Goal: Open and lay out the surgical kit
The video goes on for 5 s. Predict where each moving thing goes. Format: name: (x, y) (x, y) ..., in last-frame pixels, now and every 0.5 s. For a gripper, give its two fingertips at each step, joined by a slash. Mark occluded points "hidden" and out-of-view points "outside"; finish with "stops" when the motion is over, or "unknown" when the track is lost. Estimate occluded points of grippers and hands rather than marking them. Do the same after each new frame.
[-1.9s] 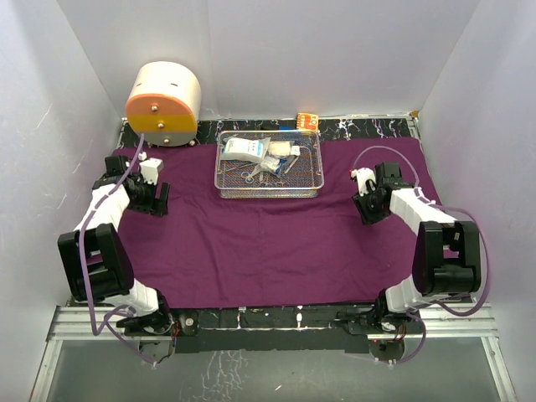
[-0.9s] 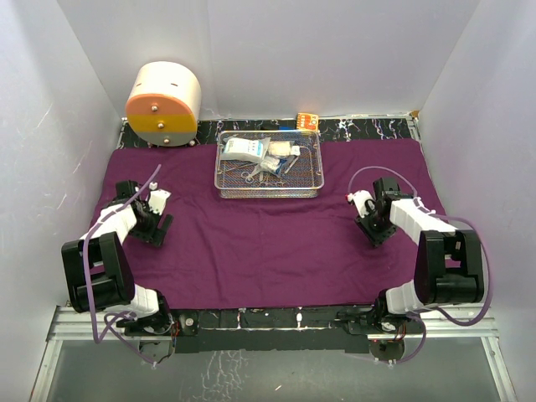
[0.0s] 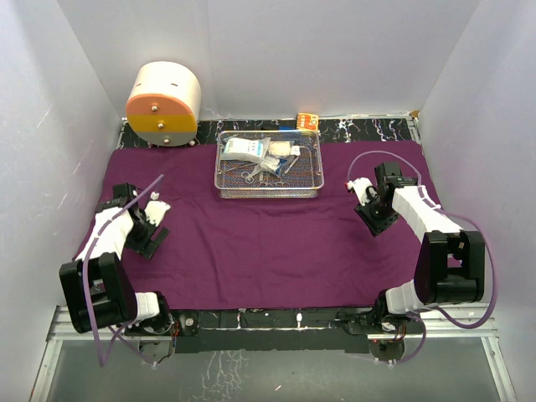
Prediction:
robot's left gripper: (129, 247)/(149, 259) (106, 263)/(126, 276) (75, 264)/(96, 277) (54, 285)/(80, 297) (35, 298)/(65, 307) (77, 239)/(103, 247) (90, 280)/(103, 284) (68, 303)/(79, 304) (88, 257)/(106, 260) (138, 212)/(156, 215) (148, 236)/(166, 241)
robot's right gripper: (374, 235)/(380, 230) (370, 229)/(376, 224) (367, 230)/(373, 225) (366, 231)/(371, 226) (366, 227)/(372, 222) (365, 226)/(371, 221) (365, 230)/(371, 225) (365, 229)/(371, 224) (384, 225)/(391, 222) (386, 217)/(394, 214) (386, 234)/(393, 231)

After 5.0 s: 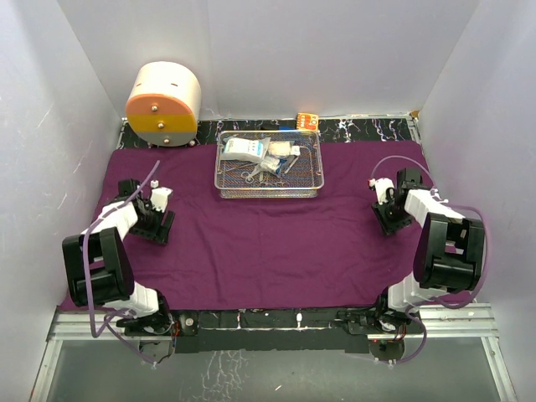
robot's left gripper: (148, 236)/(165, 242) (142, 238)/(160, 245) (151, 214)/(170, 218) (153, 212)/(172, 215) (149, 213)/(170, 218) (148, 216)/(168, 222) (148, 215)/(169, 220) (146, 215)/(167, 221) (146, 226)/(166, 234) (183, 226)/(198, 241) (191, 245)/(201, 263)
robot's right gripper: (386, 234)/(394, 231) (392, 247)/(399, 243) (324, 231)/(327, 226) (311, 252)/(312, 247) (311, 254)/(312, 250) (316, 255)/(317, 250) (284, 256)/(285, 251) (281, 266)/(281, 260) (286, 266)/(287, 260) (324, 238)/(327, 233) (355, 255)/(358, 250)

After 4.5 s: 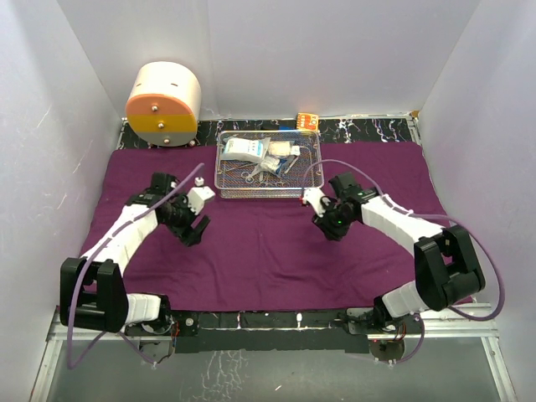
wire mesh tray: (269, 164) (269, 164) (269, 164) (269, 164) (269, 164) (269, 164) (269, 164) (269, 164) (268, 164) (257, 166) (235, 171)
large white pouch with teal label: (245, 150) (245, 150) (245, 150) (245, 150) (245, 150) (245, 150) (245, 150) (245, 150) (244, 150) (234, 152) (214, 156)
small clear bag with blue and white contents: (271, 166) (271, 166) (271, 166) (271, 166) (271, 166) (271, 166) (271, 166) (271, 166) (271, 166) (260, 168) (240, 172)
cream gauze packet: (283, 149) (283, 149) (283, 149) (283, 149) (283, 149) (283, 149) (283, 149) (283, 149) (282, 149) (271, 151) (251, 155)
robot's left gripper: (186, 226)/(199, 241) (191, 245)/(201, 263) (189, 250)/(197, 269) (195, 238)/(205, 257) (201, 191)/(219, 206) (205, 157)/(215, 160) (210, 156)/(220, 158) (204, 141)/(217, 144) (212, 157)/(223, 160) (205, 165)/(210, 165) (183, 168)/(186, 169)
robot's right gripper: (327, 239)/(330, 233) (356, 256)/(359, 250) (363, 263)/(366, 257) (392, 262)/(396, 258) (402, 267)/(406, 262) (388, 223)/(393, 218) (384, 234)/(389, 230) (382, 235)/(388, 230) (381, 239)/(386, 235) stops

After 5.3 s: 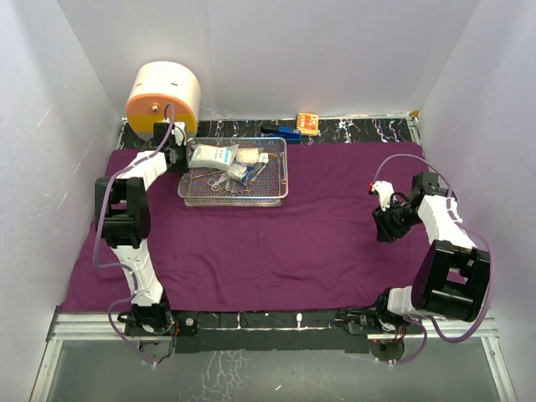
robot's left gripper: (182, 170)/(186, 169) (177, 144)/(193, 143) (218, 155)/(234, 160) (220, 154)/(235, 159) (217, 153)/(233, 159) (216, 153)/(232, 160) (215, 157)/(231, 164) stops
robot's right gripper: (378, 240)/(383, 235) (367, 211)/(372, 208) (356, 211)/(361, 207) (358, 245)/(362, 241) (362, 251)/(365, 247) (366, 258)/(370, 252) (356, 186)/(365, 182) (351, 165)/(361, 164) (357, 163)/(360, 163) (358, 159)/(360, 159) (372, 170)/(382, 169)

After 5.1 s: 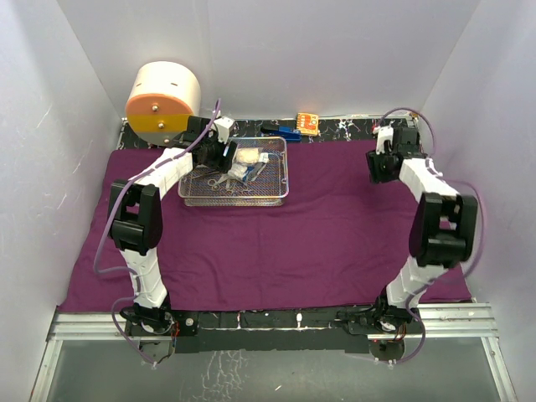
large white pouch with teal label: (213, 157) (213, 157) (213, 157) (213, 157) (213, 157) (213, 157) (213, 157) (218, 150) (196, 175) (178, 236) (169, 259)
robot's left gripper: (215, 159)/(231, 167) (216, 159)/(232, 166) (216, 160)/(232, 168) (215, 161)/(231, 169) (213, 153)/(229, 159) (227, 155)/(236, 159) (231, 161)/(233, 162) (219, 143)/(220, 144) (183, 168)/(184, 169) (164, 246)/(165, 247) (170, 257)/(170, 258)
robot's right gripper: (372, 180)/(384, 177) (373, 245)/(383, 238) (380, 256)/(388, 248) (377, 243)/(387, 235) (362, 207)/(374, 203) (359, 205)/(369, 201) (357, 212)/(368, 209) (357, 208)/(367, 204) (346, 195)/(354, 190) (342, 203)/(351, 198) (343, 203)/(352, 198)

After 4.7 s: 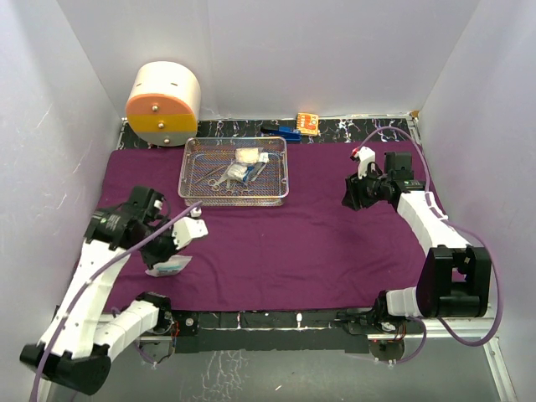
large white pouch with teal label: (169, 265) (170, 255) (171, 251) (172, 255) stops
small clear bag with blue and white contents: (239, 173) (239, 173) (239, 173) (239, 173) (239, 173) (239, 173) (239, 173) (238, 174) (231, 187) (223, 199) (219, 208)
robot's left gripper: (167, 258)/(167, 260) (172, 243)/(172, 245) (173, 231)/(173, 232) (172, 236)/(174, 240) (187, 165)/(200, 175) (218, 157)/(232, 162) (228, 165)/(236, 166) (233, 170)/(235, 170) (231, 164)/(232, 164) (212, 180)/(213, 180) (208, 204)/(209, 205)
robot's right gripper: (343, 202)/(352, 197) (343, 205)/(351, 200) (340, 209)/(349, 205) (338, 210)/(347, 205) (337, 211)/(346, 206) (338, 208)/(347, 203) (338, 208)/(347, 203) (338, 208)/(347, 203) (339, 207)/(348, 202) (308, 180)/(317, 173) (234, 202)/(242, 193)

